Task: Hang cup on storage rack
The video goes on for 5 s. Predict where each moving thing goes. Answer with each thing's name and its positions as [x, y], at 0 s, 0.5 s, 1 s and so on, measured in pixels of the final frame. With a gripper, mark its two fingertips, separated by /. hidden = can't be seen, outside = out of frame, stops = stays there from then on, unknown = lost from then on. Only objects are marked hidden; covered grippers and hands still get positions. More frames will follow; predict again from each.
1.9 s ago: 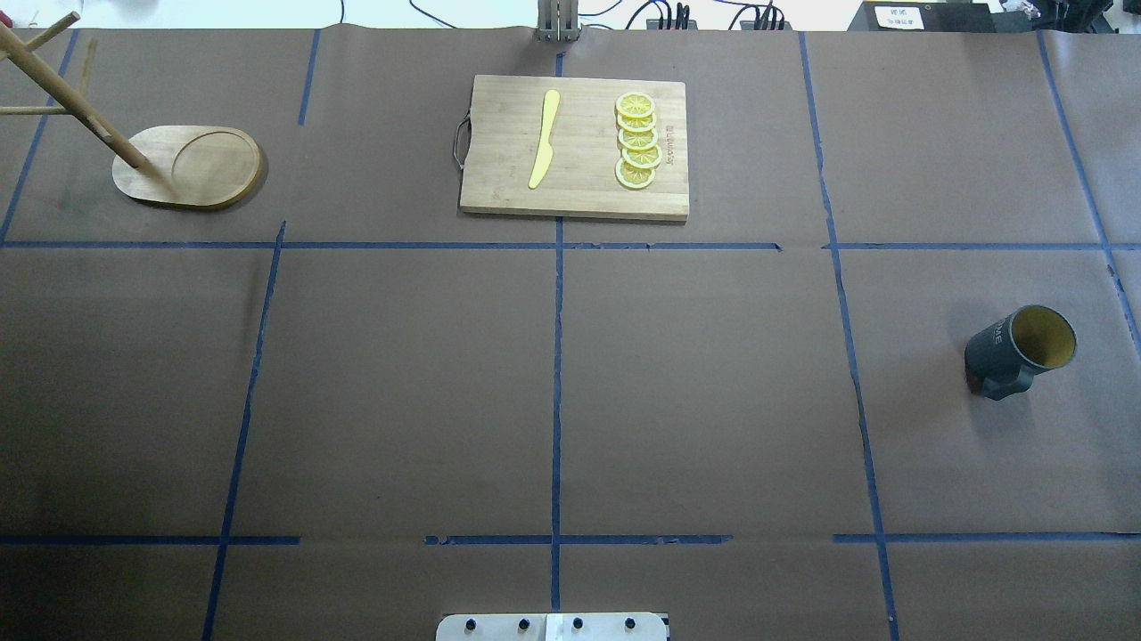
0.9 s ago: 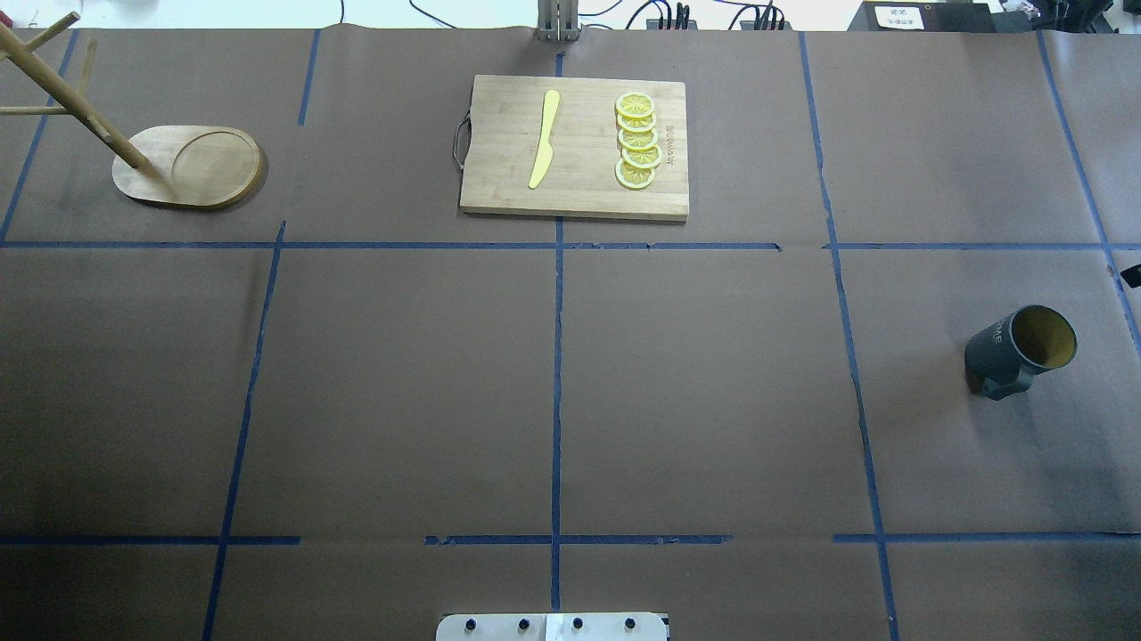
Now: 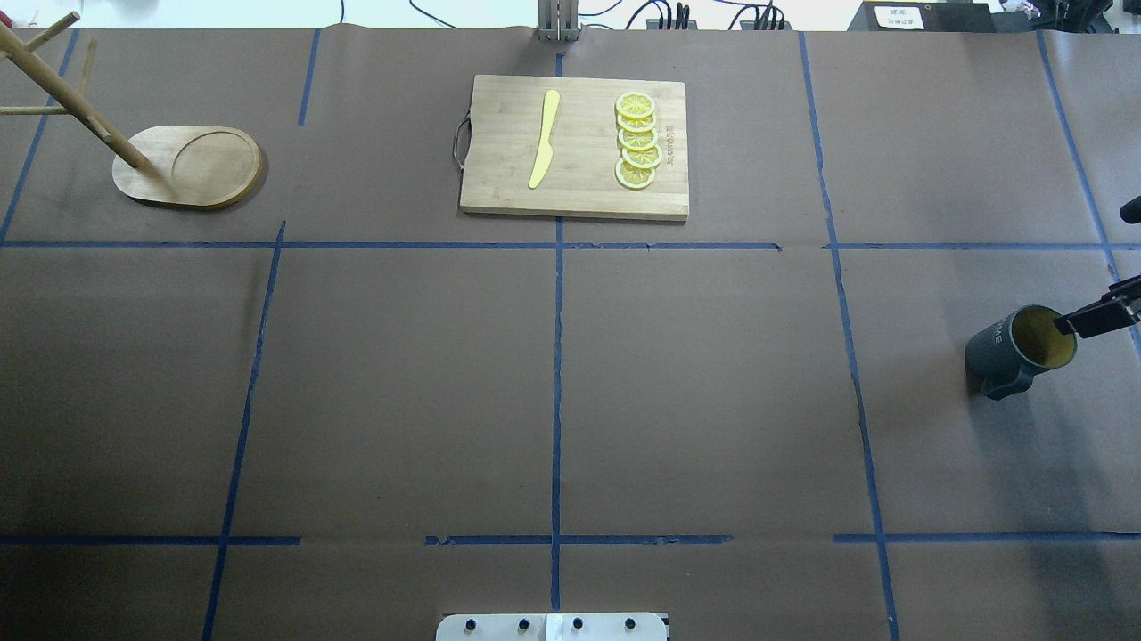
dark teal cup: [1020, 351] [1020, 351] [1023, 354] [1026, 359] [1014, 351] [915, 320] [734, 323] [584, 335] [556, 339] stops
robot's right gripper: [1058, 328]/[1109, 297] [1043, 352]/[1093, 322] [1035, 371]/[1081, 342] [1036, 356]/[1043, 352] [1026, 344]/[1028, 343] [933, 318]/[936, 317] [761, 324]/[765, 324] [608, 348]/[611, 349] [581, 353]/[585, 354] [551, 330]/[605, 344] [622, 273]/[700, 281]

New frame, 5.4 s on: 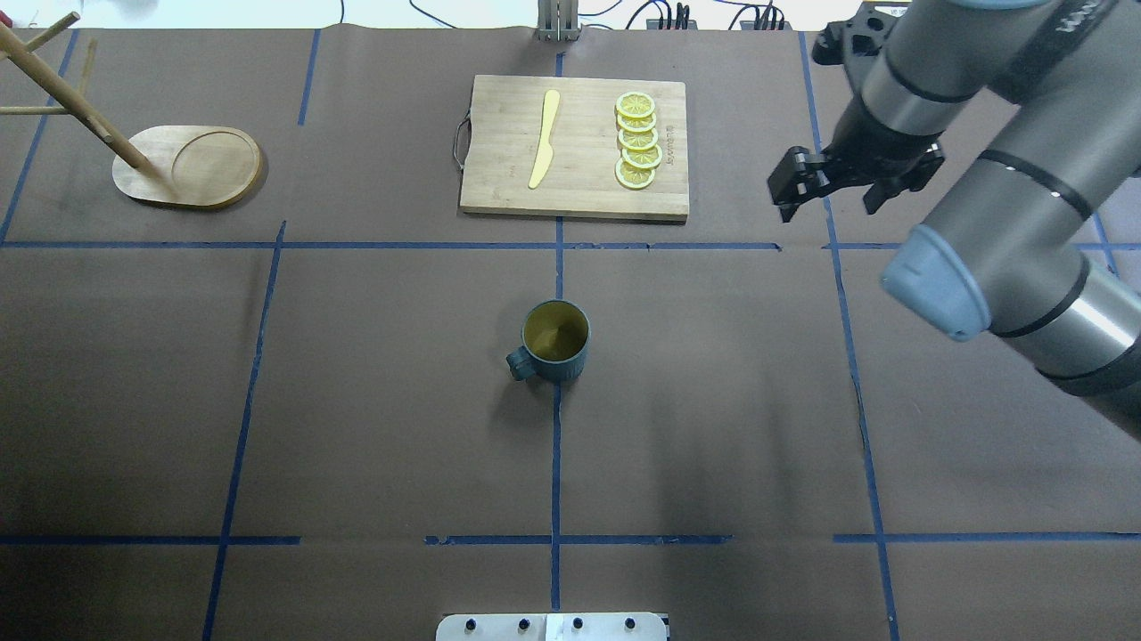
robot's left gripper: outside outside outside outside outside [17, 209]/[43, 265] [211, 224]/[240, 281] [396, 298]/[427, 356] [490, 328]/[523, 385] [499, 325]/[533, 378] [515, 339]/[538, 372]
robot's right gripper: [786, 219]/[863, 211] [999, 211]/[1071, 190] outside outside outside outside outside outside stops

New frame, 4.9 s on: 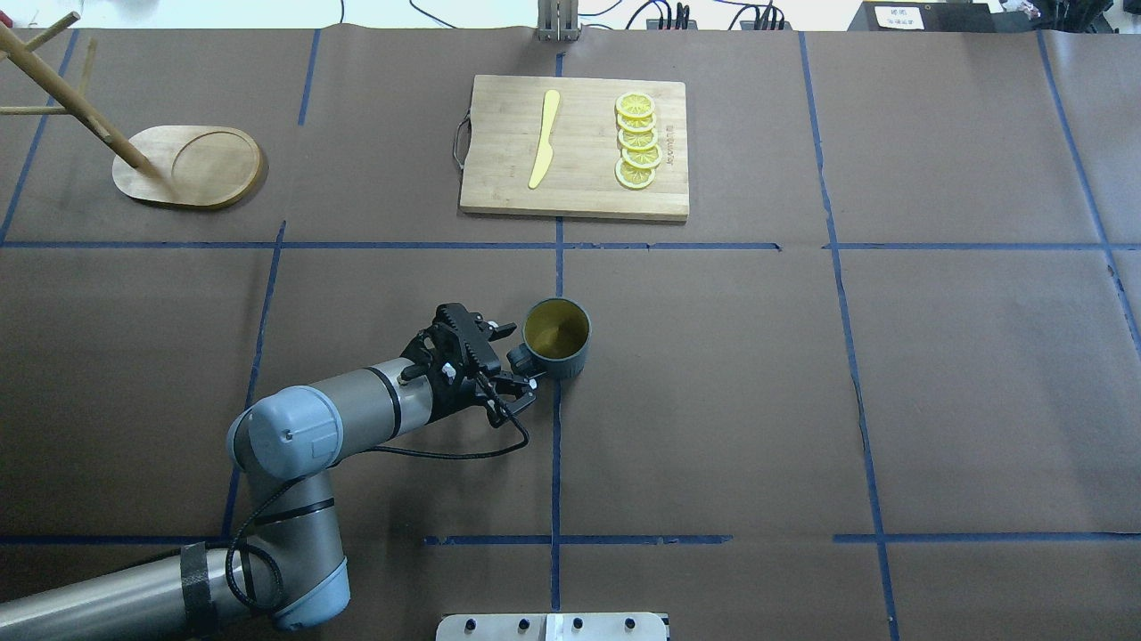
dark teal cup: [554, 338] [558, 331] [562, 317] [546, 249] [478, 131] [388, 37] hidden hidden hidden hidden [114, 2]
robot's left gripper: [511, 333]/[538, 373] [527, 352]/[536, 364] [534, 345]/[544, 355] [534, 293]/[544, 296] [482, 176]/[486, 166] [391, 57]/[386, 38] outside outside outside outside outside

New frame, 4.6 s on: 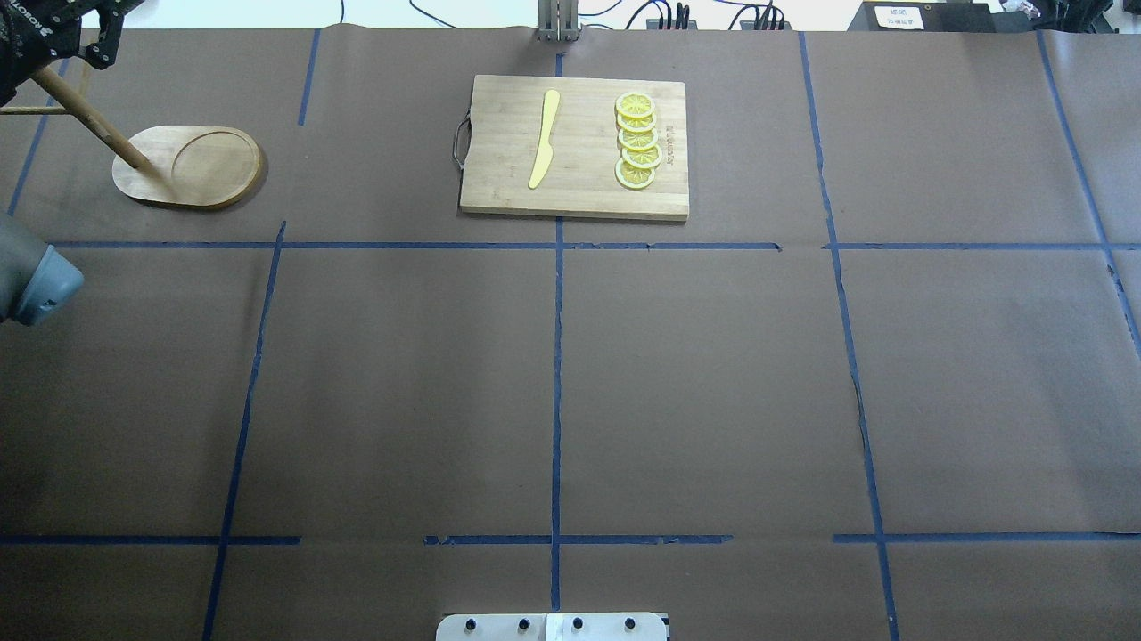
dark teal cup: hidden [114, 2] [94, 18] [82, 30] [82, 37] [83, 42] stops
robot's left gripper: outside outside [92, 27]/[76, 10] [82, 46]/[66, 30] [83, 47]/[67, 30] [90, 59]/[53, 21] [95, 79]/[25, 10] [55, 97]/outside [30, 147]/outside [49, 180]/[8, 121] [37, 199]/[40, 180]

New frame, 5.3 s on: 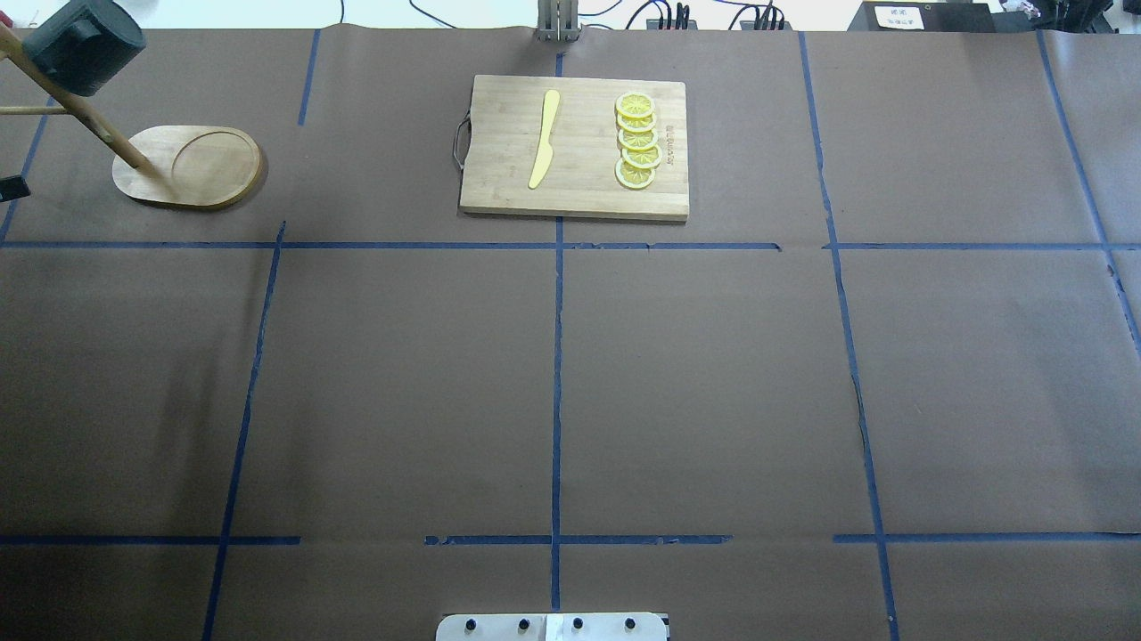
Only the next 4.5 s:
robot's left gripper: [4, 185]/[27, 185] outside outside outside outside outside outside outside stops

